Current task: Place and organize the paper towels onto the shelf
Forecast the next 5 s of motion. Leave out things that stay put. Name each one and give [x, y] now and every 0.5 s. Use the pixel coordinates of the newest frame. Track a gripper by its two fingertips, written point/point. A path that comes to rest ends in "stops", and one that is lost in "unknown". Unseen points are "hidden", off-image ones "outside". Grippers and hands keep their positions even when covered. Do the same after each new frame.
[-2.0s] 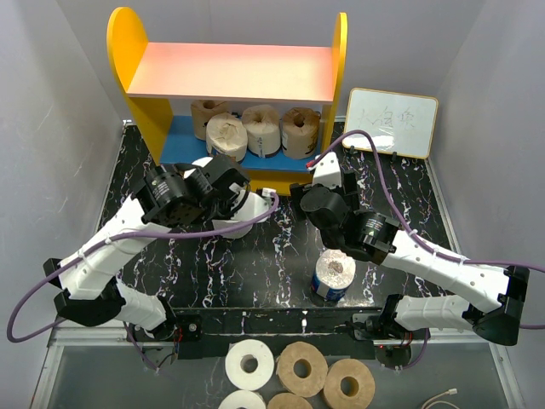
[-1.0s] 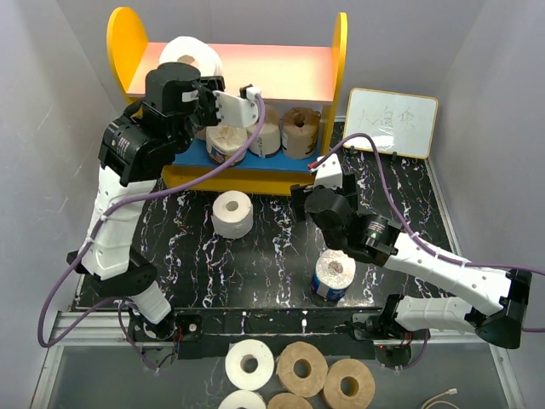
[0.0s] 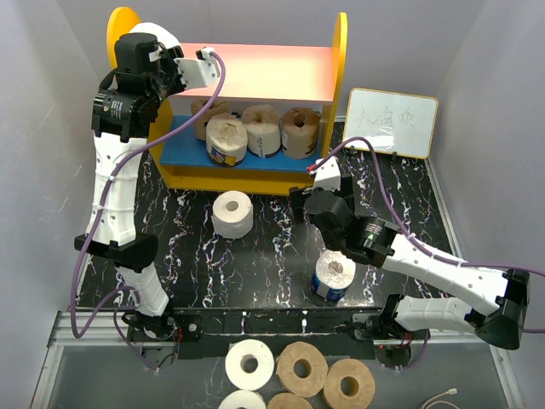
robot's left gripper: [156, 60]/[161, 71] [135, 7]/[161, 48] [122, 42]/[160, 75] [170, 162]/[192, 193] [223, 211]/[229, 244] [231, 207]/[237, 237] [234, 204]/[239, 233] [237, 206]/[241, 234] [235, 204]/[239, 228] [233, 210]/[236, 231] [232, 213]/[234, 228]
robot's right gripper: [300, 199]/[333, 191] [298, 200]/[332, 192] [286, 221]/[315, 204] [286, 216]/[314, 195] [313, 192]/[350, 183] [311, 198]/[347, 189] [315, 196]/[352, 188] [318, 197]/[355, 189] [316, 199]/[353, 191] stops

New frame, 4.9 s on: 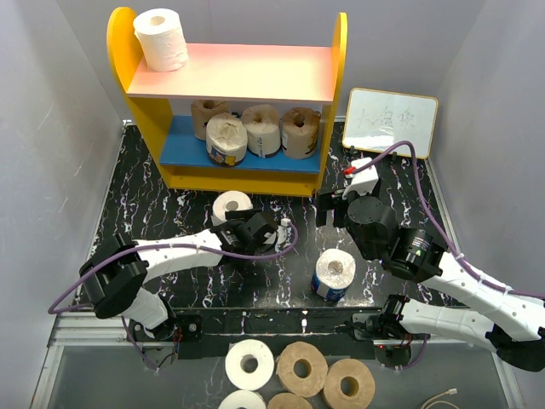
white paper roll: [232, 215] [232, 213] [232, 213] [232, 213] [232, 213] [232, 213] [232, 213] [232, 213] [232, 212] [231, 206] [223, 166]
robot's left gripper: [232, 212]/[234, 229] [232, 214]/[233, 223] [231, 214]/[232, 223] [231, 199]/[231, 200] [231, 201]/[232, 217] [228, 208]/[230, 223] [230, 212]/[232, 228] [232, 208]/[234, 224] [231, 211]/[233, 219] [230, 209]/[230, 219] [220, 175]/[221, 185]

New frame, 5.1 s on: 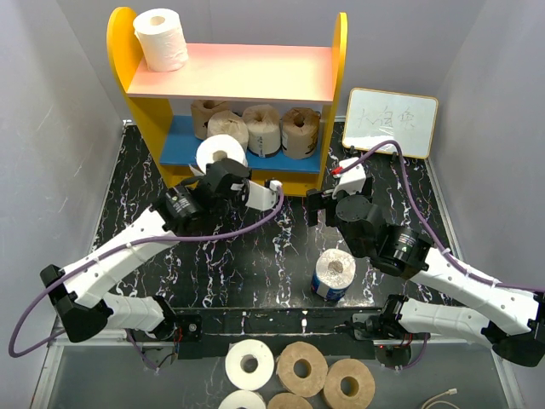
white paper roll: [221, 158] [214, 116] [216, 67] [205, 47] [209, 49] [216, 44] stops
robot's left gripper: [220, 165]/[220, 176] [209, 124]/[210, 136] [213, 82]/[215, 95] [208, 58]/[210, 71] [206, 61]/[208, 73] [210, 38]/[213, 59] [191, 7]/[210, 48] [210, 151]/[224, 188] [287, 221]/[290, 256] [343, 273]/[332, 308] [338, 262]/[329, 295]
robot's right gripper: [309, 198]/[345, 189] [311, 197]/[347, 189] [313, 196]/[349, 188] [318, 196]/[354, 189] [318, 198]/[353, 190] [317, 198]/[352, 190] [316, 200]/[353, 191] [318, 224]/[353, 211] [399, 184]/[432, 199] [412, 203]/[442, 221] [415, 203]/[442, 222]

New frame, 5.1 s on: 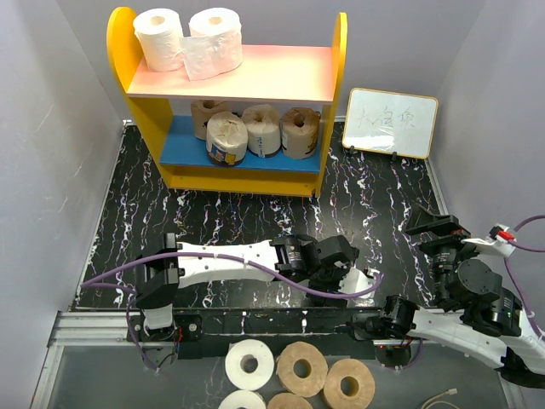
blue-wrapped paper roll: hidden hidden hidden [326, 265] [311, 195] [302, 142] [292, 101] [282, 85] [272, 69] [267, 57] [266, 53]
robot's left gripper: [337, 261]/[329, 293] [334, 268]/[329, 287] [333, 279]/[331, 284] [322, 273]/[320, 276] [306, 210]/[305, 214] [295, 167]/[295, 171] [295, 111]/[296, 116] [258, 69]/[260, 74] [266, 75]/[267, 79] [271, 71]/[274, 81] [267, 44]/[279, 76]

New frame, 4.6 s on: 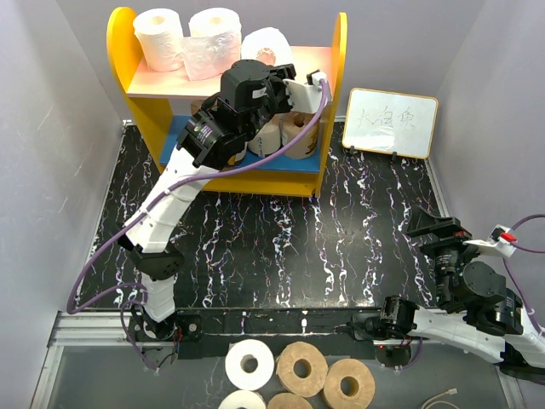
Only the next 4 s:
robot's left gripper: [271, 68]/[274, 79] [267, 40]/[279, 73] [246, 3]/[277, 44] outside/[226, 24] [142, 65]/[185, 87] [104, 180]/[143, 180] [126, 214]/[157, 205] [118, 213]/[148, 200] [114, 223]/[143, 207]
robot's right gripper: [415, 205]/[441, 222] [415, 205]/[440, 222] [398, 201]/[429, 217] [340, 192]/[380, 202] [367, 198]/[406, 208] [346, 207]/[386, 206] [341, 211]/[380, 206] [338, 211]/[377, 206] [345, 209]/[383, 205]

